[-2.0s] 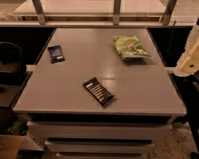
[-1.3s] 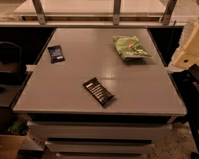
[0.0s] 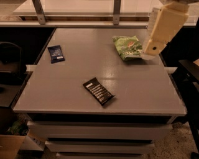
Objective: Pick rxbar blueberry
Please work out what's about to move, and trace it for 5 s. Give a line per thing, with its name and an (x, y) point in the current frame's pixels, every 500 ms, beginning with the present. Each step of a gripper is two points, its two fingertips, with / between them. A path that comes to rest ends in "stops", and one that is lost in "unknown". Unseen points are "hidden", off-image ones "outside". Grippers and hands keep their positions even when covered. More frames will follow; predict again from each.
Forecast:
robot gripper: (146, 58)/(162, 18) (125, 46)/(137, 7) (107, 39)/(113, 2) (97, 37)/(100, 0) (92, 42)/(93, 1) (85, 48)/(83, 3) (76, 51)/(72, 7) (71, 53)/(65, 12) (69, 56)/(63, 16) (70, 57)/(60, 19) (76, 57)/(57, 22)

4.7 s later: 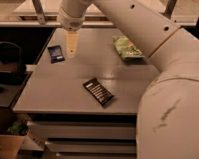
robot gripper: (71, 57)/(58, 20) (78, 56)/(57, 24) (81, 56)/(55, 25) (81, 55)/(53, 26) (82, 53)/(49, 28) (82, 52)/(47, 33) (82, 51)/(46, 37) (82, 51)/(44, 42) (81, 55)/(44, 48) (80, 57)/(46, 53) (79, 57)/(49, 54)

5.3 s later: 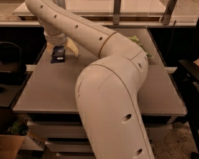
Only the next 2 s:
blue rxbar blueberry bar: (58, 54) (64, 56) (63, 55) (61, 50) (59, 46)
robot gripper: (77, 56)/(50, 54) (74, 56)/(57, 53) (70, 54)/(58, 51) (69, 48)/(56, 46) (67, 44)/(54, 41)

